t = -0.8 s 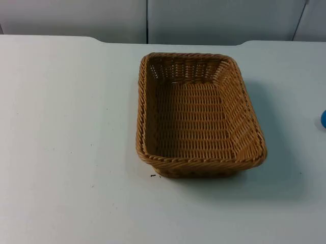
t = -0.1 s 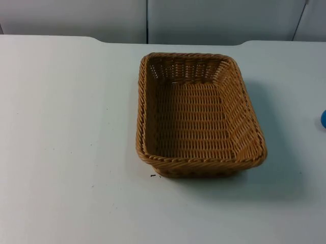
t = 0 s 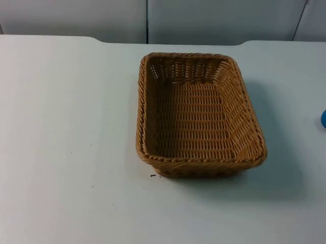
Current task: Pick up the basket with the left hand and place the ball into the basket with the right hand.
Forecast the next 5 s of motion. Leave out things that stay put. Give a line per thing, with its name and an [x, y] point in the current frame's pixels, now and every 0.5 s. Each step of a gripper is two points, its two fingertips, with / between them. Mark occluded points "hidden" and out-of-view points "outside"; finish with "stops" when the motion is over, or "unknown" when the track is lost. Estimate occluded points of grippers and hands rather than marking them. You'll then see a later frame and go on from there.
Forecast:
brown wicker basket: [200, 115] [200, 115] [200, 115] [200, 115] [200, 115] [195, 118] [187, 96] [180, 73] [178, 70] stops
robot's left gripper: outside outside [76, 87]/[117, 70] [123, 119]/[163, 107] [138, 119]/[158, 113] [148, 116]/[154, 114] [151, 95]/[157, 92] [129, 62]/[134, 59] [125, 63]/[131, 60] stops
robot's right gripper: outside outside outside outside outside outside outside outside outside outside [323, 125]/outside

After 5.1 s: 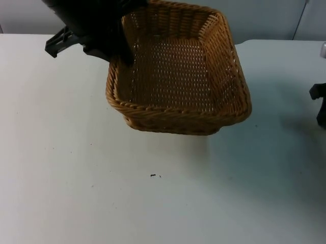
brown wicker basket: [177, 68] [181, 65] [188, 60] [192, 58] [192, 57] [187, 82] [184, 98] [182, 103] stops
blue ball: hidden hidden hidden hidden [190, 54] [184, 78] [181, 94] [180, 100] stops
robot's left gripper: [126, 62]/[131, 59] [125, 61]/[131, 58] [133, 57]/[139, 53] [136, 55]/[142, 51] [137, 55]/[143, 51] [136, 80]/[141, 77] [134, 110]/[139, 107] [119, 98]/[157, 80] outside outside outside
robot's right gripper: [324, 121]/outside outside [185, 23]/[203, 20] [174, 64]/[192, 59] [169, 30]/[202, 24] outside stops

